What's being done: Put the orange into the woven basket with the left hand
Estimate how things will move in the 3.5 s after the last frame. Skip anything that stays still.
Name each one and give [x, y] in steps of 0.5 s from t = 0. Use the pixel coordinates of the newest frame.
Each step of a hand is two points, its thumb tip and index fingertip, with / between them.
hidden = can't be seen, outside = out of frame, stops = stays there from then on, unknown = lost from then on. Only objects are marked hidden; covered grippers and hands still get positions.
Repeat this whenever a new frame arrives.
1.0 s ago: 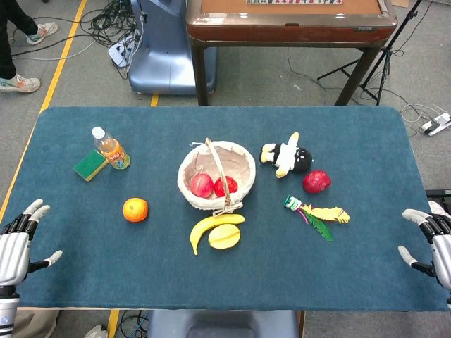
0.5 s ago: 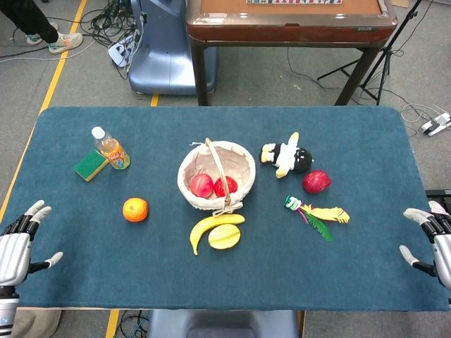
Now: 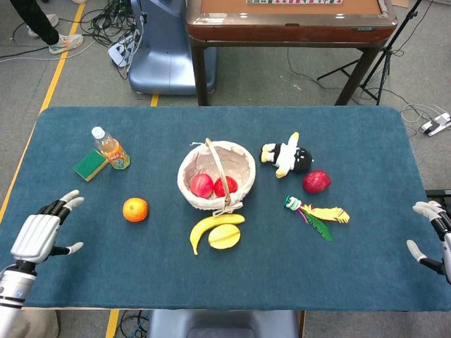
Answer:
orange: [135, 210] [135, 210] [135, 210] [135, 205] [144, 187] [166, 179] [187, 182] [204, 188]
left robot hand: [82, 244]/[83, 199] [117, 230]/[126, 187] [129, 226]/[137, 191] [135, 219]/[140, 189] [147, 203]/[146, 172] [169, 195]/[167, 164] [188, 197]/[188, 164] [180, 200]/[178, 153]

